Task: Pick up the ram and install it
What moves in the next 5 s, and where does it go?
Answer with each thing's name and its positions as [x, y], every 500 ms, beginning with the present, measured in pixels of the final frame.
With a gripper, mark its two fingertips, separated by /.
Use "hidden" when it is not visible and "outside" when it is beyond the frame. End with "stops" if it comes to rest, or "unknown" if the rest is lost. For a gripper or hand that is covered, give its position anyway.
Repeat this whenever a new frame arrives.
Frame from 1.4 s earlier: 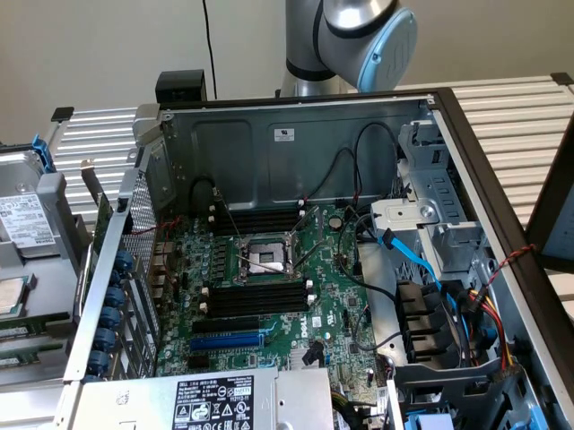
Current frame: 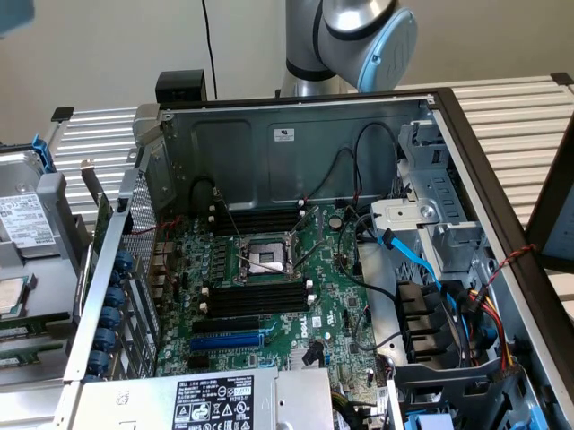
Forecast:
black robot gripper: outside outside outside outside [0, 339]/[4, 325] [1, 344]/[5, 330] [2, 350]/[7, 335] [3, 356]/[10, 341] [4, 363]/[12, 347] stops

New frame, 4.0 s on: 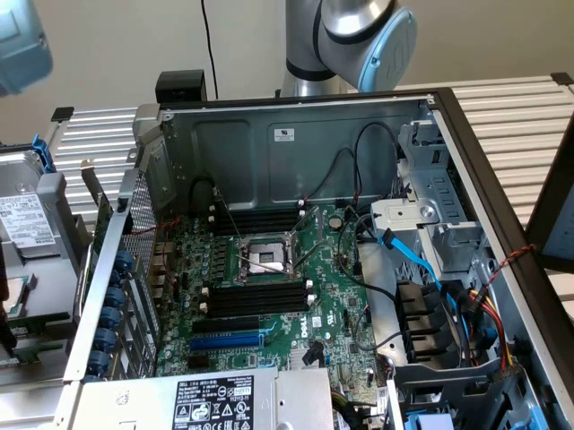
green RAM stick: [11, 357] [11, 357] [11, 357] [11, 357] [11, 357] [11, 357] [11, 357] [11, 356] [9, 347] [7, 339] [5, 332]
black robot gripper: [4, 363]/[12, 347] [5, 364]/[12, 348] [5, 365]/[13, 350] [6, 366]/[14, 352] [8, 366]/[14, 353] [9, 362]/[14, 353] [11, 358]/[13, 353] [11, 355]/[13, 351] [6, 347]/[9, 344] [3, 340]/[5, 336] [0, 333]/[3, 330]

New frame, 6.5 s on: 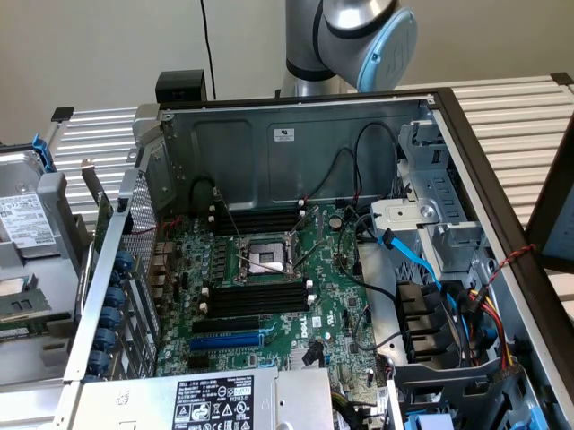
green RAM stick: [3, 305] [2, 296] [2, 285] [2, 270] [2, 255] [2, 240] [2, 221] [1, 207] [0, 201] [0, 198] [1, 181]

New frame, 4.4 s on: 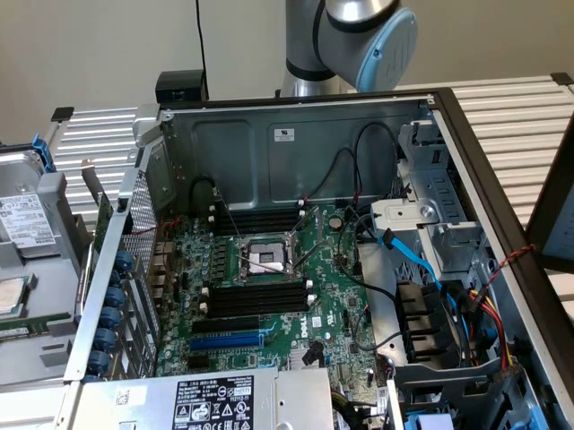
green RAM stick: [0, 201] [1, 184] [2, 177] [4, 176] [7, 176] [20, 176] [39, 176] [61, 174] [83, 173] [105, 171] [126, 169]
black robot gripper: outside outside outside outside [0, 176]/[2, 172] [12, 175]/[14, 172] [31, 175]/[34, 171] [55, 172]/[58, 169] [79, 170]/[82, 167] [102, 168]/[105, 165] [123, 166]/[126, 162]

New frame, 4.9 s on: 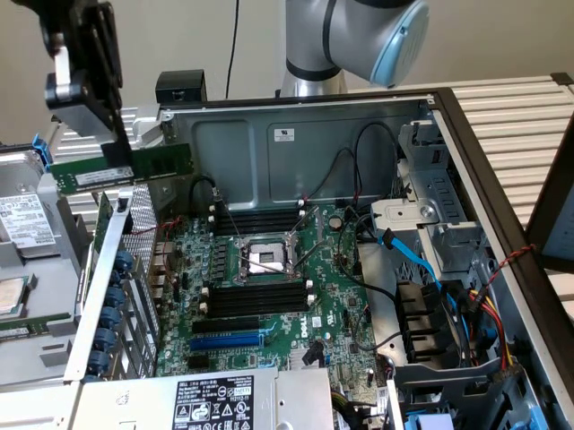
green RAM stick: [122, 169] [143, 166] [163, 164] [179, 161] [192, 160] [200, 160] [208, 161] [215, 162] [217, 163] [219, 165] [221, 167]
black robot gripper: [119, 167]/[122, 163] [140, 164]/[143, 160] [161, 162]/[163, 159] [178, 159]/[179, 156] [191, 158]/[192, 154] [199, 159]/[201, 155] [207, 160]/[209, 156] [214, 161]/[216, 157] [216, 162]/[217, 159] [218, 164]/[219, 160] [220, 165]/[221, 162]

